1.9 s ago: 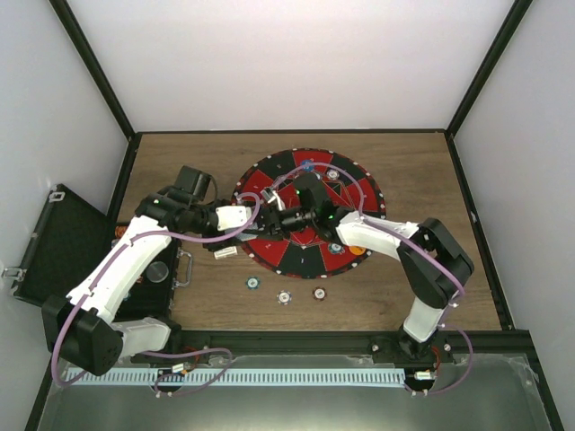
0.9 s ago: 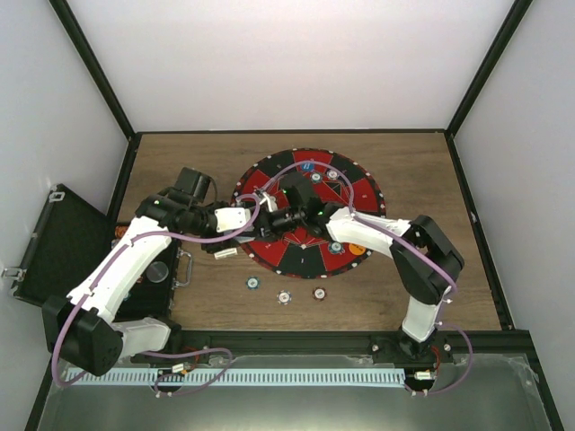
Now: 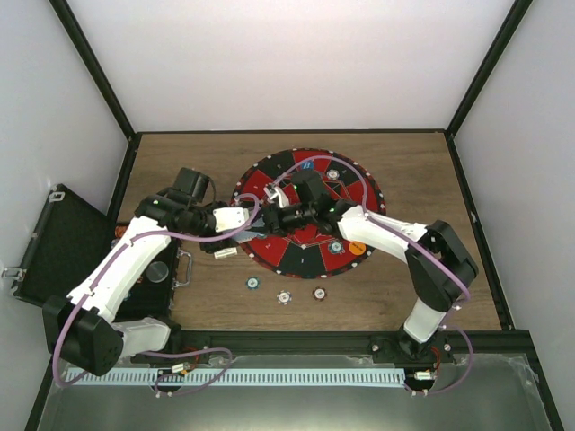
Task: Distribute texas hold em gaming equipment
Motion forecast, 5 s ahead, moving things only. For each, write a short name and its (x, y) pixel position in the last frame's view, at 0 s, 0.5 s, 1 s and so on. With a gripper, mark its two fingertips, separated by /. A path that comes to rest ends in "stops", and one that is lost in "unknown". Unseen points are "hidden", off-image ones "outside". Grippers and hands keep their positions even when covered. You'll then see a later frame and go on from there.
deck of blue-backed cards: (241, 233) (241, 233) (239, 232) (231, 230) (227, 230) (226, 234) (226, 235) (226, 235) (231, 234) stops
blue-backed playing card: (249, 232) (253, 234) (254, 235) (267, 219) (267, 196) (251, 194) stops
blue-backed playing card: hidden hidden (237, 232) (231, 230) (227, 230) (226, 234) (226, 235) (226, 235) (231, 234) (233, 232) (236, 231)
left gripper: (243, 243)/(238, 223) (242, 244)/(237, 223) (240, 244)/(235, 223) (232, 242)/(227, 220) (228, 243)/(223, 221) (226, 246)/(221, 225) (226, 247)/(221, 225) (226, 247)/(222, 225) (231, 246)/(226, 225) stops
right gripper: (250, 228)/(252, 230) (253, 226)/(256, 228) (259, 227)/(262, 229) (276, 213)/(278, 215) (274, 191)/(275, 193) (256, 189)/(259, 191) (257, 177)/(262, 182) (253, 189)/(262, 196) (238, 218)/(246, 228) (227, 229)/(237, 235) (233, 230)/(237, 232)

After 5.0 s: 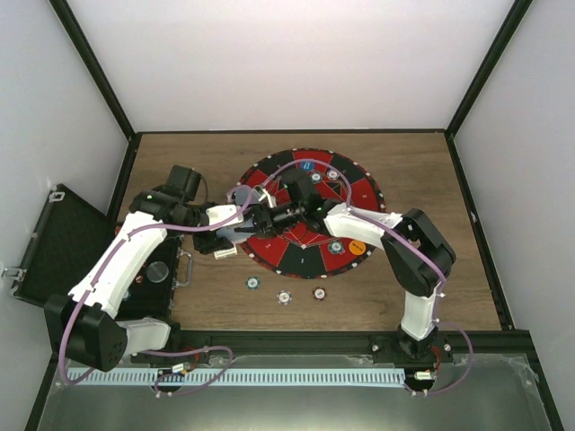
blue-backed playing card: (236, 231) (243, 225) (252, 218) (278, 194) (305, 163) stops
right gripper: (234, 230)/(237, 232) (244, 223)/(246, 225) (251, 218)/(252, 220) (277, 193)/(279, 194) (303, 162)/(305, 164) (311, 157)/(314, 160) (315, 146)/(319, 152) (288, 174)/(295, 181) (237, 221)/(245, 229) (226, 231)/(235, 237) (231, 234)/(234, 236)

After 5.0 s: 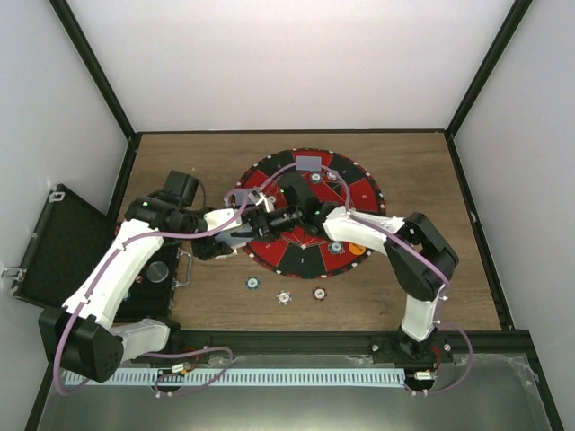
blue-backed playing card: (236, 236) (246, 229) (260, 224) (297, 225) (315, 237) (320, 250) stops
blue-backed playing card: hidden (233, 237) (233, 237) (233, 237) (233, 237) (232, 239) (232, 239) (233, 238) (234, 237) (234, 237) (249, 232)
right gripper: (231, 234)/(234, 236) (241, 227)/(243, 229) (256, 221)/(258, 223) (293, 223)/(295, 225) (310, 236)/(312, 238) (319, 243)/(321, 246) (306, 215)/(312, 222) (253, 223)/(261, 229) (232, 227)/(240, 233) (228, 234)/(233, 237) (245, 230)/(247, 231)

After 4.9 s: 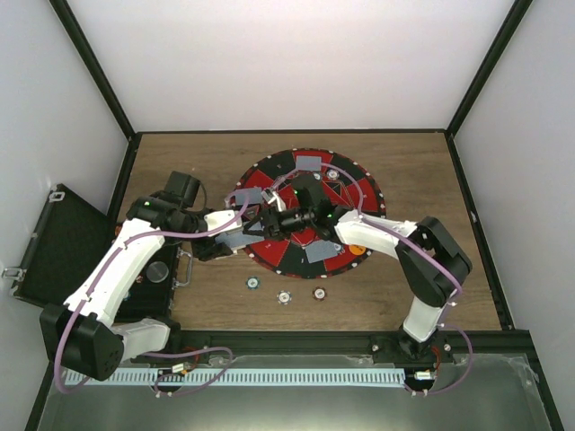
blue-backed playing card: (247, 233) (262, 225) (274, 202) (258, 184) (256, 188) stops
blue-backed playing card: (233, 237) (232, 237) (231, 238) (230, 241) (229, 240) (229, 240) (230, 238) (231, 238) (231, 238) (237, 236) (245, 230)
right gripper: (243, 231)/(244, 233) (260, 222)/(262, 224) (272, 198)/(274, 200) (256, 178)/(259, 181) (257, 171)/(263, 177) (262, 161)/(268, 170) (247, 199)/(255, 209) (232, 227)/(241, 234) (226, 237)/(232, 240) (233, 235)/(235, 237) (242, 229)/(244, 231)

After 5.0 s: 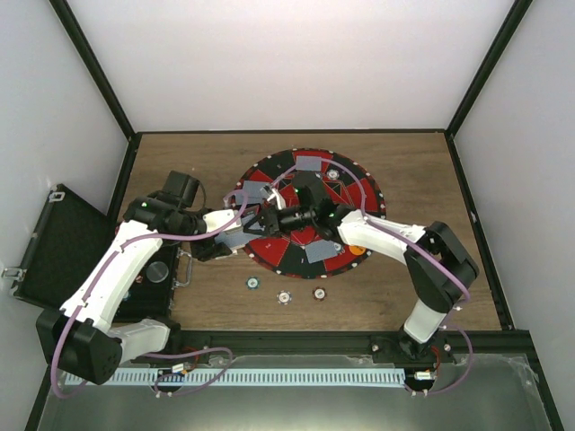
blue-backed playing card: (245, 230) (257, 224) (289, 195) (311, 161) (309, 158) (306, 162) stops
right gripper: (243, 229)/(244, 231) (254, 222)/(256, 224) (289, 193)/(291, 194) (313, 159)/(315, 161) (312, 147)/(317, 152) (321, 146)/(327, 154) (285, 183)/(292, 189) (257, 213)/(265, 220) (236, 230)/(244, 235) (230, 235)/(235, 237) (231, 234)/(234, 236)

